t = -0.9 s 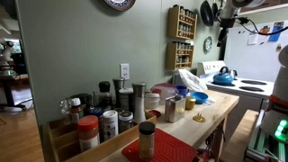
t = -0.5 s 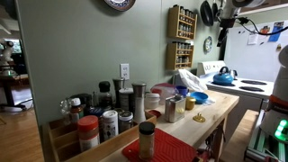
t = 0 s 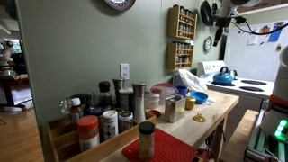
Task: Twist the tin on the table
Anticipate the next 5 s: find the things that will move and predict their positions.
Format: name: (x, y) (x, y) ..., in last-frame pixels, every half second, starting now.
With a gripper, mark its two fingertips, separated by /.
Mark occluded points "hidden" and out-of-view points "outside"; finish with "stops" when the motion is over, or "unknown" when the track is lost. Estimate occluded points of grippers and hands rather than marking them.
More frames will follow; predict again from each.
gripper: (215, 44)/(215, 47) (206, 47)/(209, 48) (204, 48)/(207, 51) (204, 50)/(206, 52) (194, 57)/(189, 56) (189, 63)/(182, 63) (189, 64)/(179, 64) (186, 76)/(169, 74) (184, 86)/(165, 84) (185, 91)/(167, 89) (185, 96)/(167, 93)

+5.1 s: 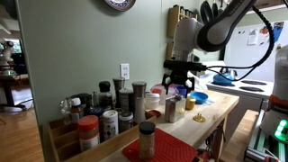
gripper: (185, 97)/(167, 94) (184, 100)/(167, 96) (185, 102)/(168, 99) (182, 104)/(170, 102) (181, 104)/(169, 102) (178, 101)/(167, 100) (177, 98)/(167, 100) (176, 99)/(168, 102) (173, 98)/(166, 101) (176, 101)/(169, 103) (177, 94)/(167, 97)

